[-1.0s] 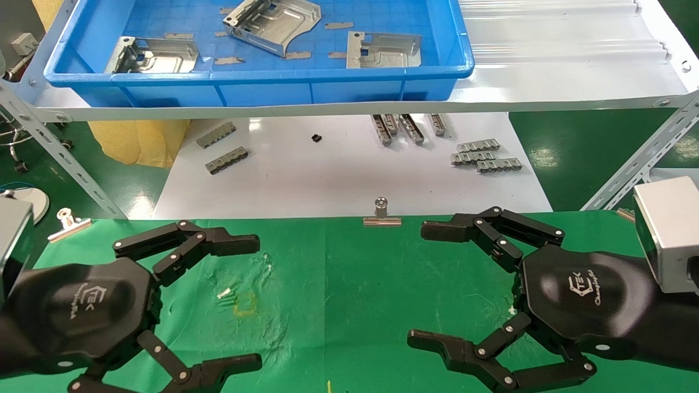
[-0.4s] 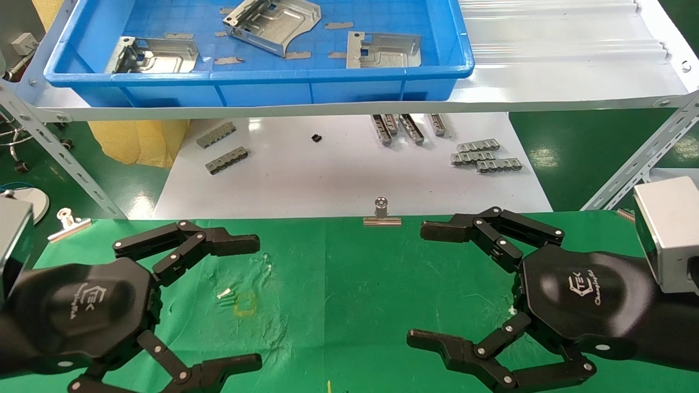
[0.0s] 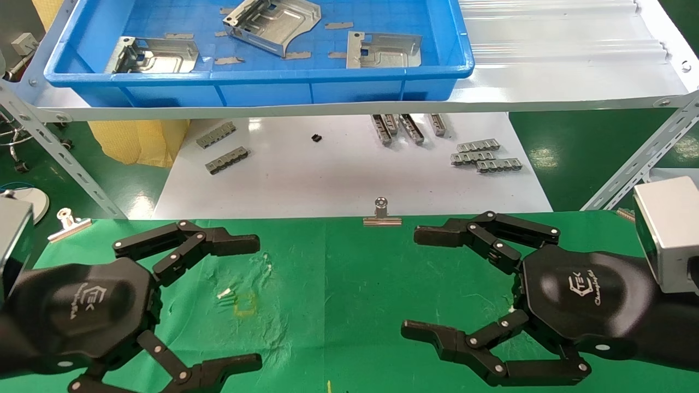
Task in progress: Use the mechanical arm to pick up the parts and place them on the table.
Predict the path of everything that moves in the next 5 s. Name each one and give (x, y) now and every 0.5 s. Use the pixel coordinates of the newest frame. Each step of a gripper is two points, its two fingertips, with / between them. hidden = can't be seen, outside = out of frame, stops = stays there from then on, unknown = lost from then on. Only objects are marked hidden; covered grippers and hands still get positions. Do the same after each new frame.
stamped metal plate: (273, 23) (273, 23) (273, 23) (273, 23) (273, 23) (273, 23) (273, 23) (270, 16) (264, 5) hidden (279, 131)
robot's left gripper: (273, 351)/(269, 254) (273, 351)/(269, 254) (273, 351)/(269, 254) (271, 289)/(262, 201) (285, 57)/(254, 5) (279, 16)/outside (269, 24)/(235, 0) (263, 21)/(243, 9) outside outside (269, 98)/(267, 88)
robot's right gripper: (467, 311)/(466, 236) (457, 293)/(458, 248) (453, 276)/(453, 262) (452, 271)/(452, 266) (452, 271)/(452, 267) (452, 271)/(452, 267) (453, 274)/(453, 263) (456, 288)/(456, 251) (466, 309)/(465, 237) (472, 317)/(470, 232) (473, 318)/(471, 232)

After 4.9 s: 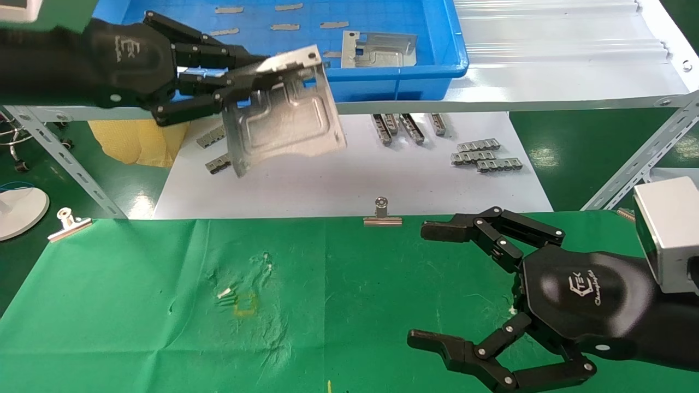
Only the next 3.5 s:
stamped metal plate: (284, 111) (250, 256) (241, 313) (245, 304) (247, 296) stops
robot's left gripper: (273, 79)/(271, 70) (259, 235)/(260, 227) (255, 279)/(257, 271) (259, 271)/(260, 261) (264, 244)/(261, 220) (266, 246)/(258, 205) (274, 251)/(263, 199) (276, 259)/(264, 201)

